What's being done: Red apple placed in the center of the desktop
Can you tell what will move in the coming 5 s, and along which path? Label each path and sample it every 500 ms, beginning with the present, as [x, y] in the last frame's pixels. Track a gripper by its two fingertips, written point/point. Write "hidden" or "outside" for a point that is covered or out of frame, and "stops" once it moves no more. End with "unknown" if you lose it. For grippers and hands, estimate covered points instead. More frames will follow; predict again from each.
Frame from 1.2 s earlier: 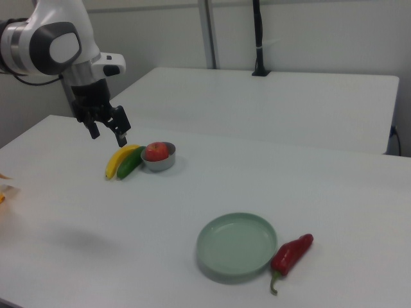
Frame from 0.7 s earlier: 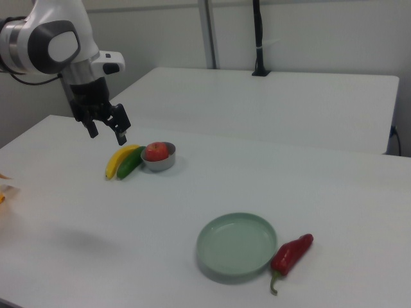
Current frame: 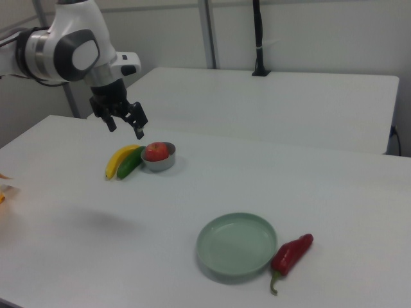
gripper: [139, 137]/[114, 130] [151, 136]/[127, 130] [144, 132]/[121, 126] [150, 134]/[127, 128] [159, 143]/[137, 137] [164, 150]/[142, 145] [165, 150]/[143, 146] [165, 153]/[144, 150] [163, 152]/[147, 150] [163, 138]/[147, 135] [159, 124]/[142, 121]

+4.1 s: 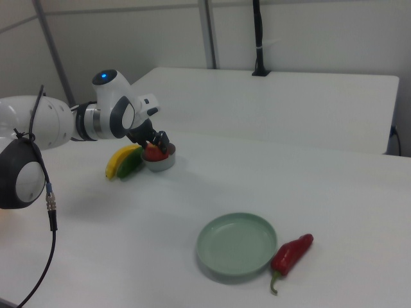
red apple: [157, 154] [155, 154] [153, 154] [151, 156] [157, 180] [162, 184] [166, 189] [167, 191] [167, 193] stops
gripper: [163, 152]/[147, 149] [163, 135]/[147, 133] [158, 126]/[141, 123] [159, 151]/[140, 151] [166, 176]/[147, 176] [174, 182]/[154, 182] [175, 185]/[156, 186] [176, 186]/[157, 186] [180, 182]/[153, 182] [179, 168]/[153, 167] [163, 148]/[139, 144]

